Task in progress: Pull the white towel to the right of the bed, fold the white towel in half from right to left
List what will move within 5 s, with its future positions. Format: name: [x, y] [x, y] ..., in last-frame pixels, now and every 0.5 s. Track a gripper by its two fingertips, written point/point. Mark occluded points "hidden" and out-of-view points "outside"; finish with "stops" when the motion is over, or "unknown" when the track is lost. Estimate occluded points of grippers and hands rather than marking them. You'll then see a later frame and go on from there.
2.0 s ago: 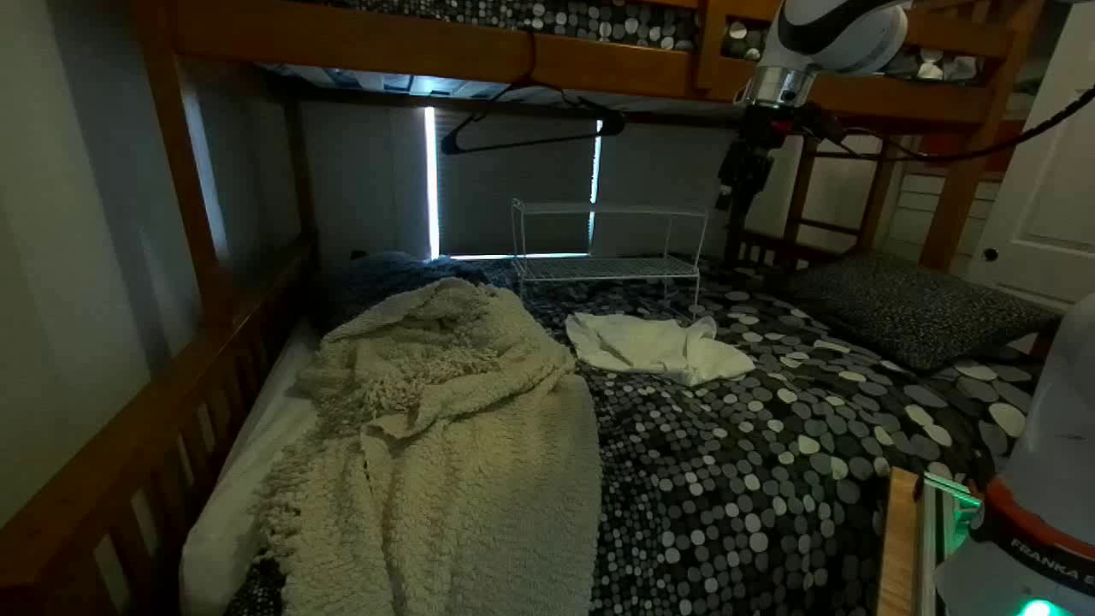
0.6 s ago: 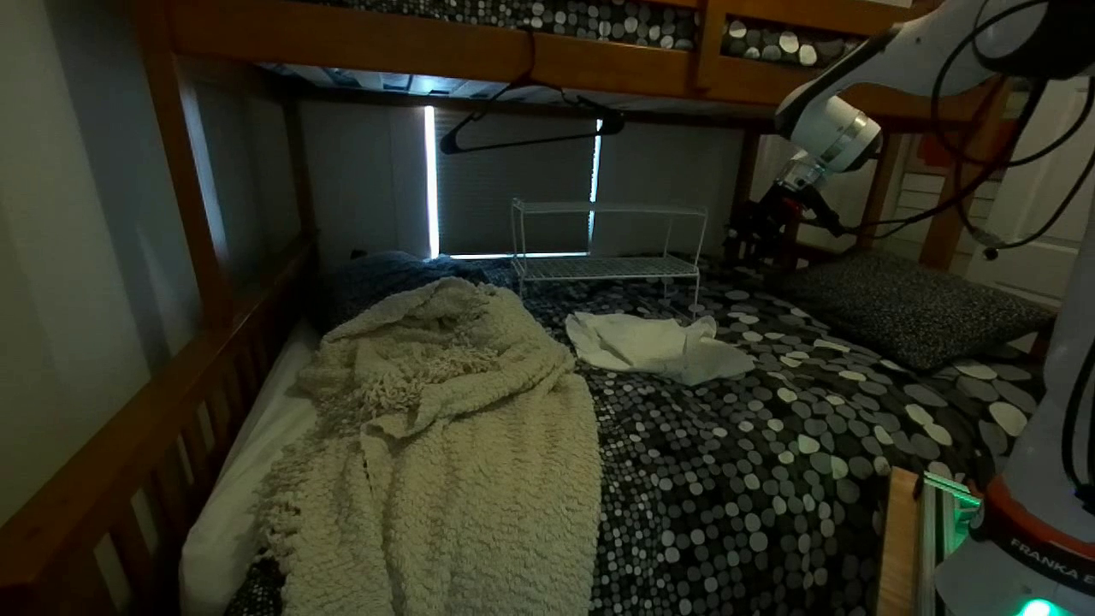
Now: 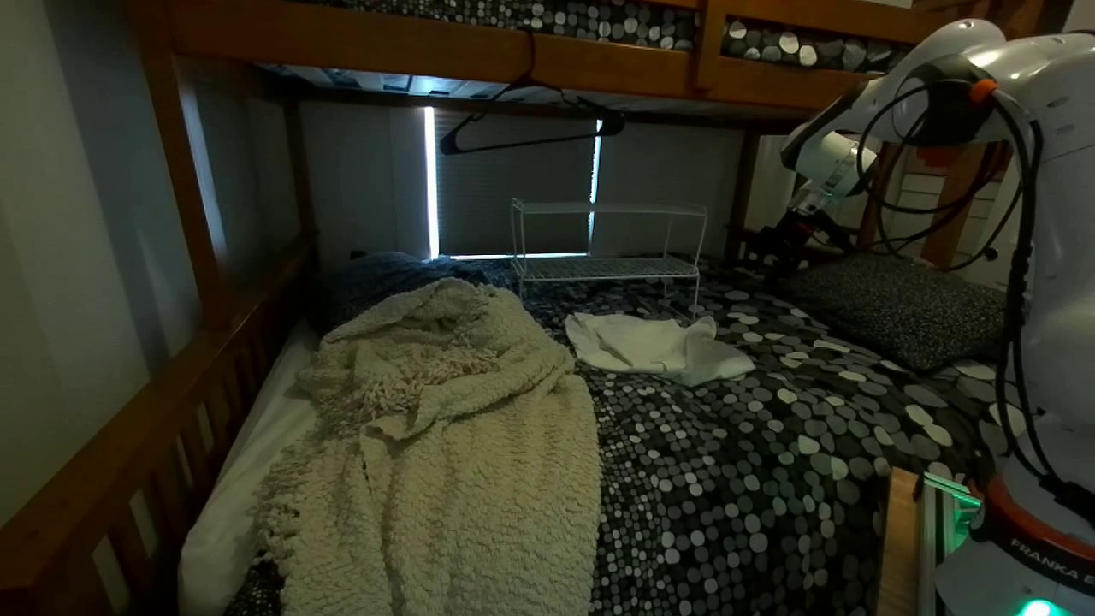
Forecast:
white towel: [659, 346] [659, 346] [659, 346] [659, 346] [659, 346] [659, 346] [659, 346] [660, 346] [683, 348] [722, 350] [750, 349]
gripper: [768, 287]/[749, 272] [766, 286]/[747, 272] [755, 301]/[734, 283] [745, 337]/[724, 316] [736, 348]/[715, 327] [730, 358]/[710, 337] [719, 353]/[709, 342] [714, 342]/[713, 341] [750, 340]/[749, 339] [796, 333]/[795, 332] [829, 323]/[827, 323]

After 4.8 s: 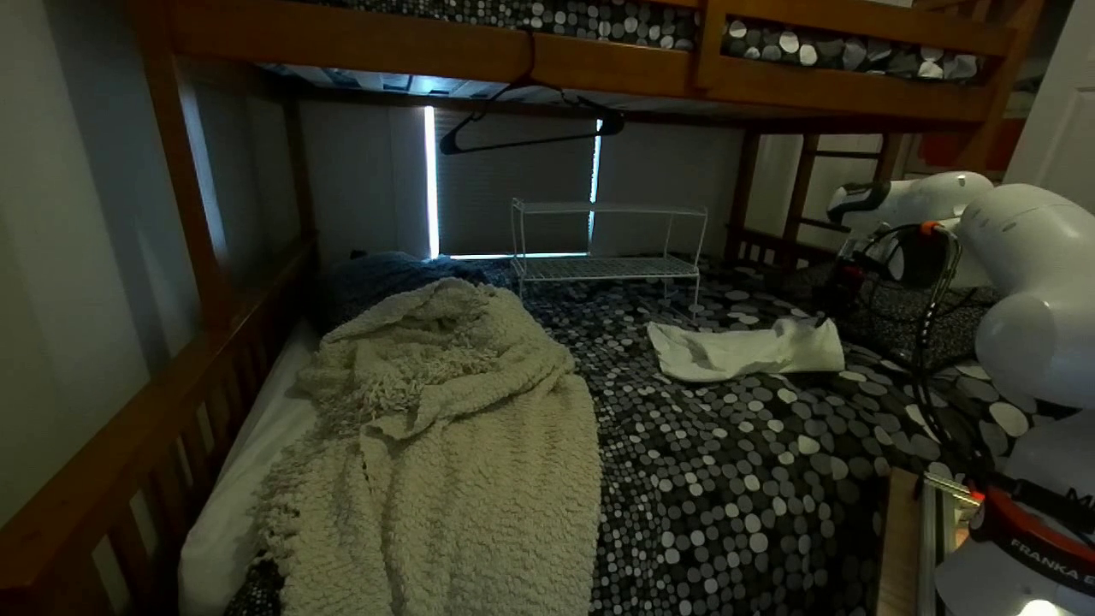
white towel: [748, 351] [752, 348] [739, 346] [725, 345] [716, 347] [709, 352] stops
gripper: [823, 329]/[821, 328] [809, 315]/[808, 315] [768, 306]/[766, 306] [724, 309]/[723, 308] [703, 320]/[702, 319] [678, 336]/[677, 336] [678, 351]/[668, 347] [684, 327]/[661, 317] [710, 301]/[687, 294] [722, 300]/[702, 293] [718, 308]/[703, 300]

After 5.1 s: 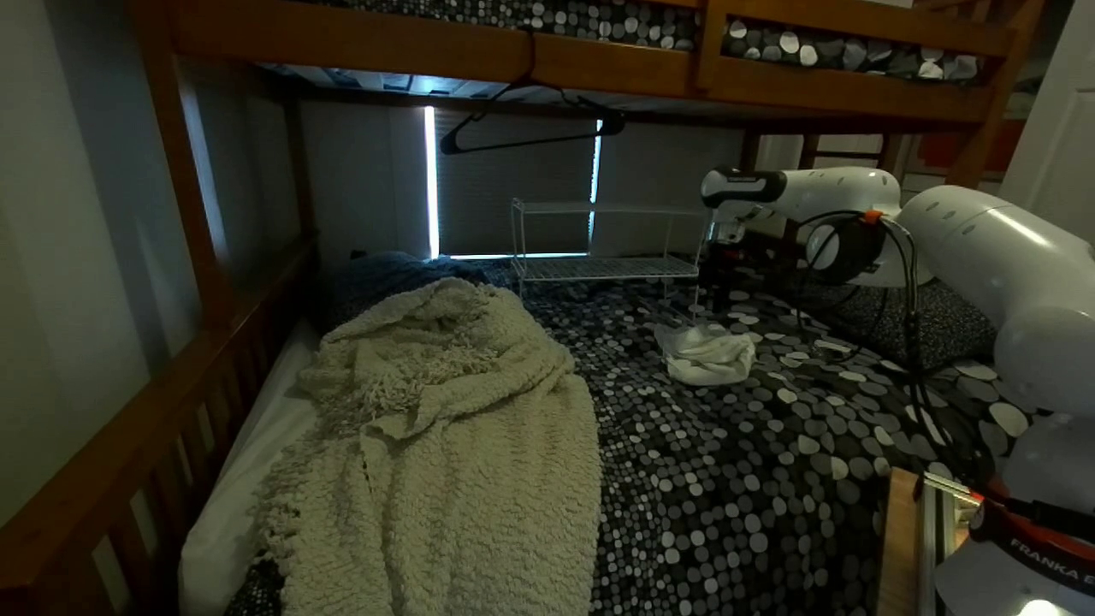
gripper: [717, 314]/[704, 307] [710, 319]/[703, 316] [708, 327]/[703, 325] [703, 333]/[701, 333] [699, 334]/[699, 334] [685, 328]/[684, 327] [654, 327]/[653, 327] [663, 342]/[662, 342] [667, 341]/[666, 341] [672, 356]/[671, 356] [678, 374]/[676, 374]

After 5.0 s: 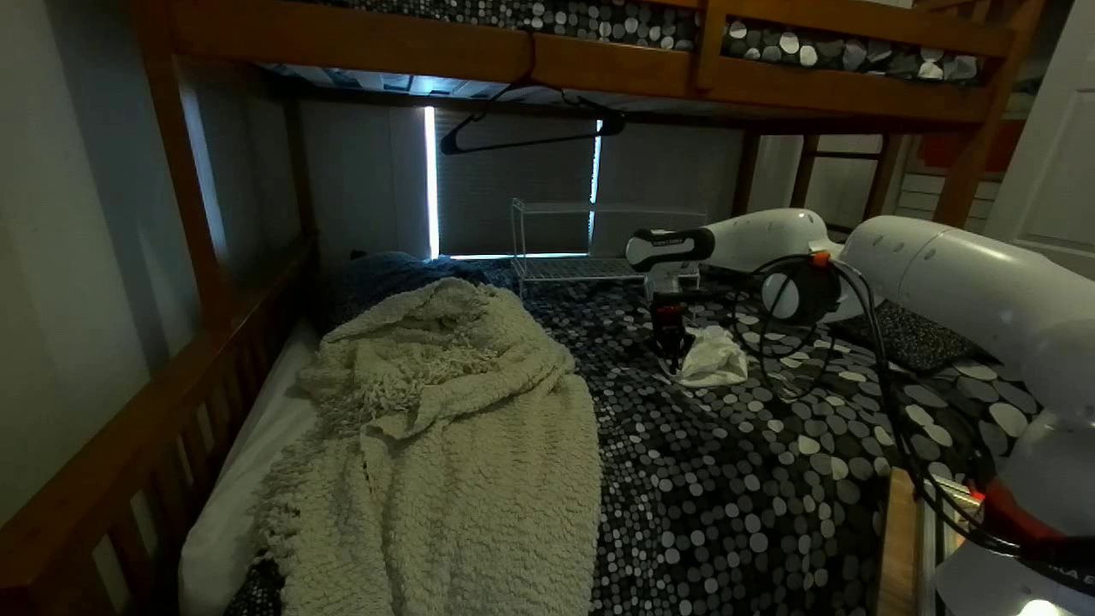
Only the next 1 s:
gripper: [678, 374]/[676, 374] [680, 357]/[662, 360] [667, 309]/[638, 316]

